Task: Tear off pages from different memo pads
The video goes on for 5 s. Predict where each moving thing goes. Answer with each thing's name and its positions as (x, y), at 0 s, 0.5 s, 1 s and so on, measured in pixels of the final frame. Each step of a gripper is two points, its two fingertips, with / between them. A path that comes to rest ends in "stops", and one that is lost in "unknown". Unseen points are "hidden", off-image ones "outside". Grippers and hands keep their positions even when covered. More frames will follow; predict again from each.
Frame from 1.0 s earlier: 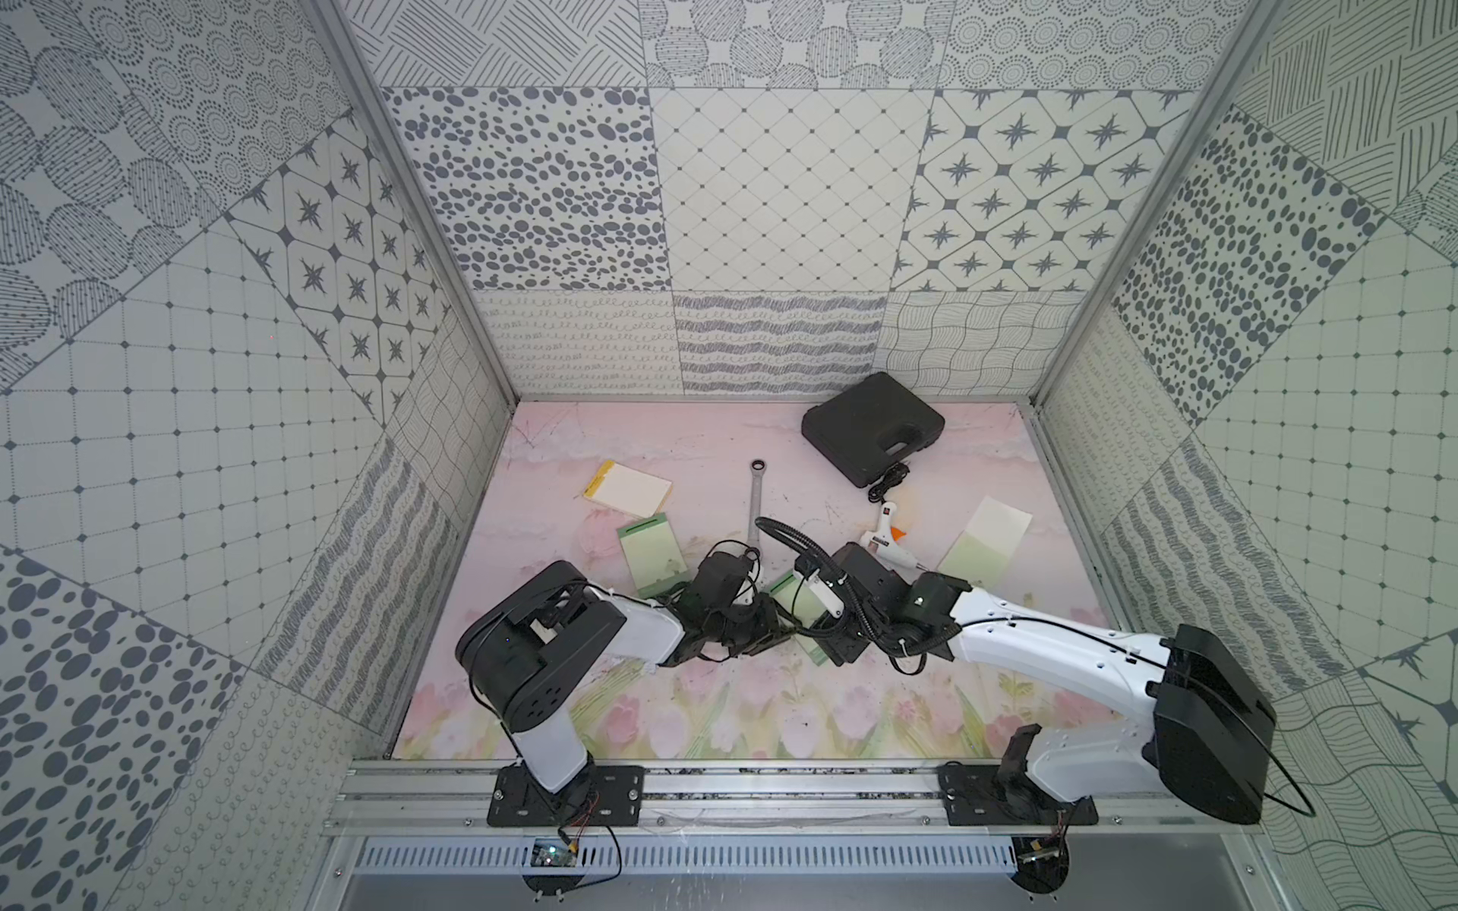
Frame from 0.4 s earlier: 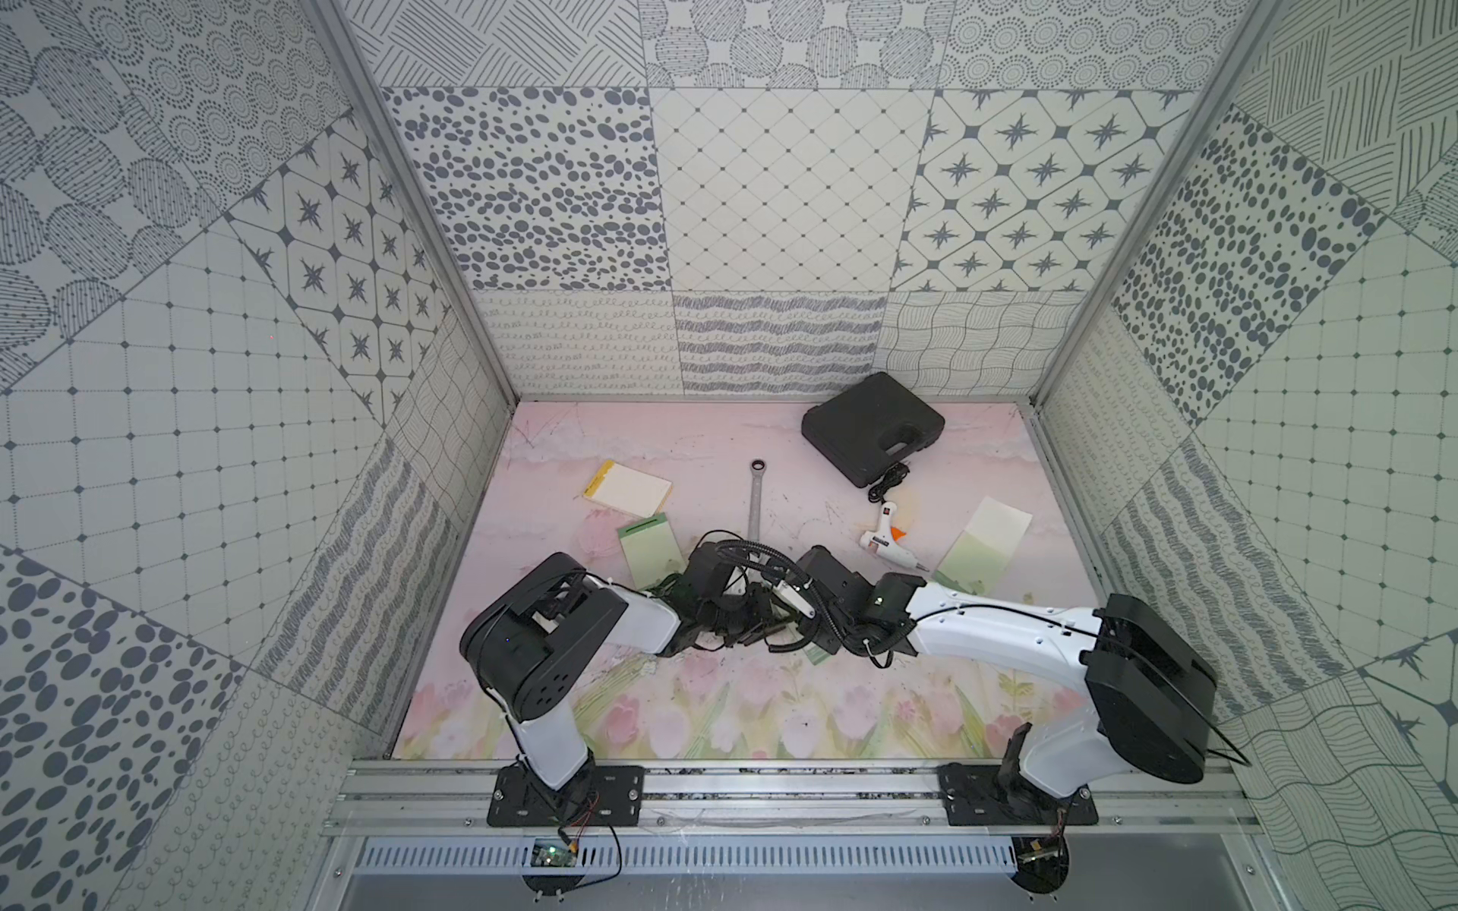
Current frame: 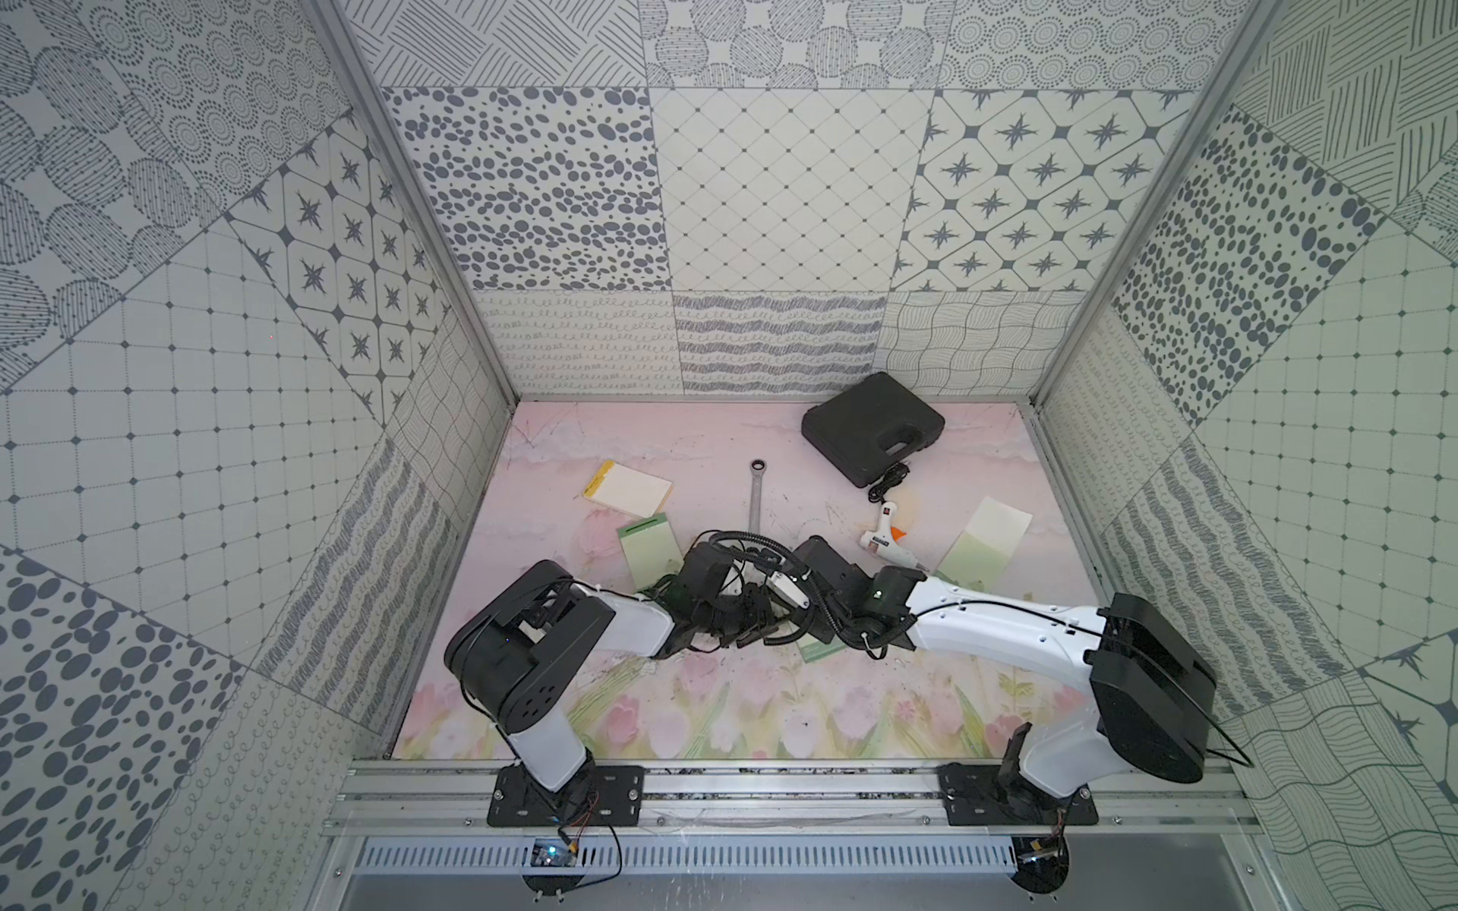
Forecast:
green memo pad: (809, 617) (813, 619) (813, 619) (816, 616) (787, 602) (743, 578) stops
pale green memo page: (806, 613) (806, 608) (806, 601) (838, 574) hidden hidden (943, 501) stops
robot's left gripper: (777, 627)/(795, 615) (779, 627)/(797, 616) (801, 622)/(804, 620) (806, 624)/(809, 622) (775, 608)/(778, 606) (734, 582)/(738, 580) (720, 578)/(740, 568) (675, 539)/(724, 525) (598, 551)/(655, 546) (576, 562)/(631, 558) (581, 532)/(634, 529)
robot's right gripper: (804, 593)/(804, 591) (807, 587)/(808, 585) (812, 587)/(813, 586) (844, 572)/(845, 572) (923, 518)/(925, 518) (975, 486)/(977, 486) (904, 485)/(954, 483) (908, 501)/(958, 502) (918, 514)/(967, 517) stops

